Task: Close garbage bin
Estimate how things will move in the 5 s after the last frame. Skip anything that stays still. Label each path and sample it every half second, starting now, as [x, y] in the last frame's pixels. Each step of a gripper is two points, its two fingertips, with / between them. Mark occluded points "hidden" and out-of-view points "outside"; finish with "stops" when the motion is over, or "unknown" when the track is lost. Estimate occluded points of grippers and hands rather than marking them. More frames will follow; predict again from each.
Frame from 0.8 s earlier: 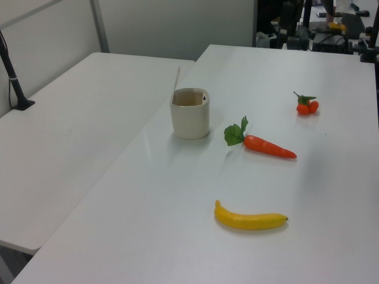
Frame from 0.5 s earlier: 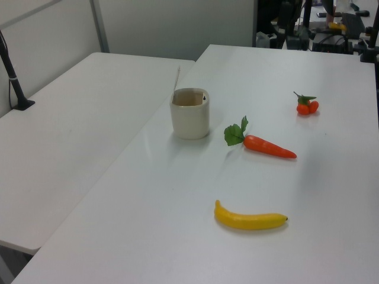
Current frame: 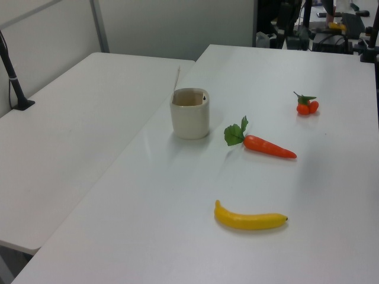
gripper: [288, 36]/[280, 43] [282, 41]/[276, 46] [278, 47]/[277, 48] [275, 48]/[275, 48] [259, 49]/[259, 49] [236, 42]/[236, 43] [210, 40]/[210, 40] [191, 42]/[191, 42] [179, 56]/[179, 56] [177, 62]/[177, 62] [177, 63]/[177, 63]

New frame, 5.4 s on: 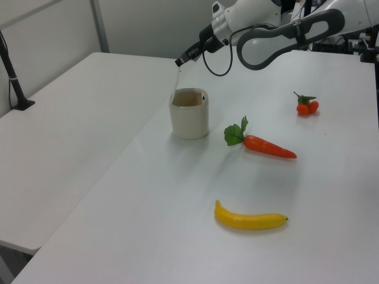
small white lidded garbage bin: [189, 112] [183, 108] [183, 109] [183, 111] stops
gripper: [177, 64]/[177, 64] [181, 74]/[181, 74] [187, 78]/[187, 78] [192, 83]/[192, 83] [193, 90]/[193, 90] [193, 91]/[193, 91] [192, 86]/[192, 86] [204, 72]/[204, 72] [250, 52]/[245, 56] [295, 32]/[289, 37] [293, 29]/[288, 36]

